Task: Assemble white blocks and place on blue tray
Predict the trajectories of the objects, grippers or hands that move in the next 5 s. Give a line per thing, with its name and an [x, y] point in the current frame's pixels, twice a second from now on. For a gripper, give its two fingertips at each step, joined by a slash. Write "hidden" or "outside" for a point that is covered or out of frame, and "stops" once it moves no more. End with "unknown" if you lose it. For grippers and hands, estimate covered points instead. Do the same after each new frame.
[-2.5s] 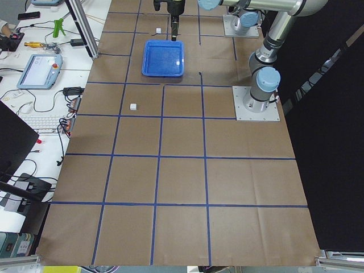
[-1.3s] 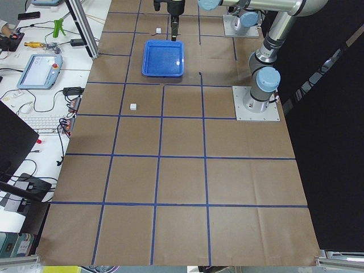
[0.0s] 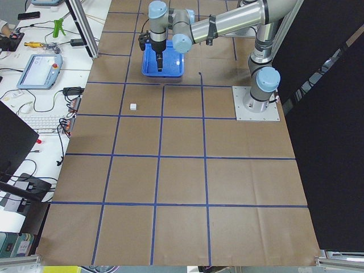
small white block: [133, 106] [133, 106] [133, 106] [133, 106] [133, 106] [133, 106] [134, 103] [138, 91] [146, 76] [156, 58] [160, 58]
robot's left gripper: [165, 68]/[163, 57] [140, 79]/[141, 68] [125, 89]/[127, 79] [132, 107]/[133, 96] [133, 108]/[134, 96] [133, 110]/[135, 100] [132, 108]/[133, 103] [133, 98]/[135, 94] [146, 74]/[149, 72] [154, 59]/[159, 58] [159, 57]/[164, 57]
robot's right gripper: outside outside [168, 1]/[156, 3] [167, 15]/[155, 15] [166, 24]/[154, 24] [165, 29]/[154, 29] [164, 29]/[154, 29] [162, 30]/[155, 30] [161, 31]/[156, 31] [159, 27]/[154, 27] [159, 20]/[154, 20]

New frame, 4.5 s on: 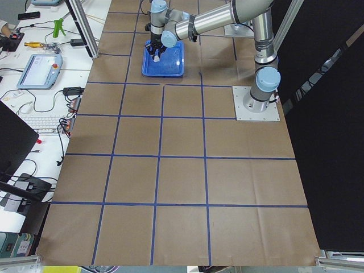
small white block: [156, 58] [160, 58] [164, 60] stops
small white block: hidden hidden hidden [163, 6] [163, 13] [163, 24] [163, 34] [163, 44] [163, 53] [164, 56] [164, 56]
robot's left gripper: [154, 59]/[159, 58] [159, 57]/[164, 57] [162, 60]/[167, 61] [160, 60]/[169, 61] [157, 51]/[171, 52] [157, 41]/[172, 40] [161, 38]/[174, 34] [166, 40]/[173, 31] [173, 39]/[174, 27] stops
robot's right gripper: [159, 27]/[154, 27] [159, 20]/[154, 20] [164, 17]/[159, 16] [165, 17]/[161, 16] [166, 18]/[161, 17] [166, 23]/[162, 23] [164, 35]/[159, 35] [166, 48]/[161, 47] [166, 53]/[161, 53] [166, 55]/[162, 55] [167, 57]/[162, 56]

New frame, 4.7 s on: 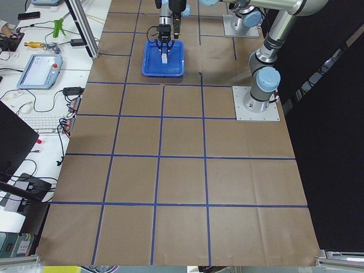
robot's right gripper: [167, 56]/[162, 56] [167, 57]/[162, 56] [167, 57]/[162, 56] [167, 57]/[163, 56] [167, 57]/[163, 57] [167, 57]/[163, 57] [168, 57]/[162, 57] [168, 57]/[162, 57] [168, 57]/[161, 56] [167, 56]/[161, 56] [165, 51]/[155, 50]

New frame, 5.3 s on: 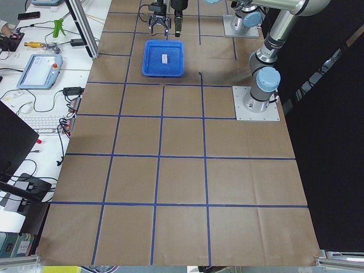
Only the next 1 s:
robot's right gripper: [164, 41]/[152, 39] [169, 19]/[158, 15] outside

